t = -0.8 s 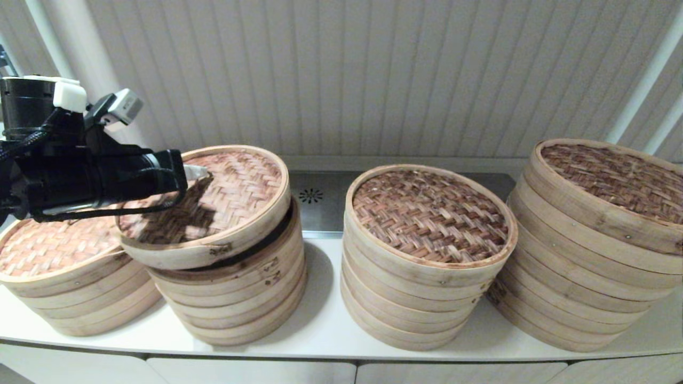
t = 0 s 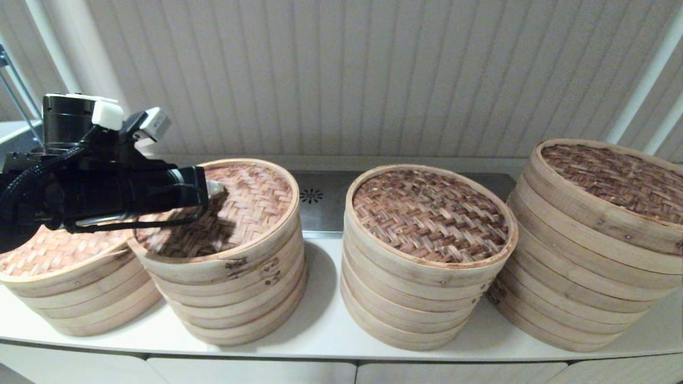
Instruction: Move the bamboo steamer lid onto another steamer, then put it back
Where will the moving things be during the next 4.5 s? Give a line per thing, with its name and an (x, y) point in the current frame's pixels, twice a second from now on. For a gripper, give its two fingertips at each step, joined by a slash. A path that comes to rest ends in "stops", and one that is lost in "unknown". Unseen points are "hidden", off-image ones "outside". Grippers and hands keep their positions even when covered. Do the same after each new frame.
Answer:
robot's left gripper: (220, 185)/(221, 184) (223, 187)/(224, 187) (196, 178)/(225, 175) (113, 173)/(114, 173) outside outside outside outside outside outside

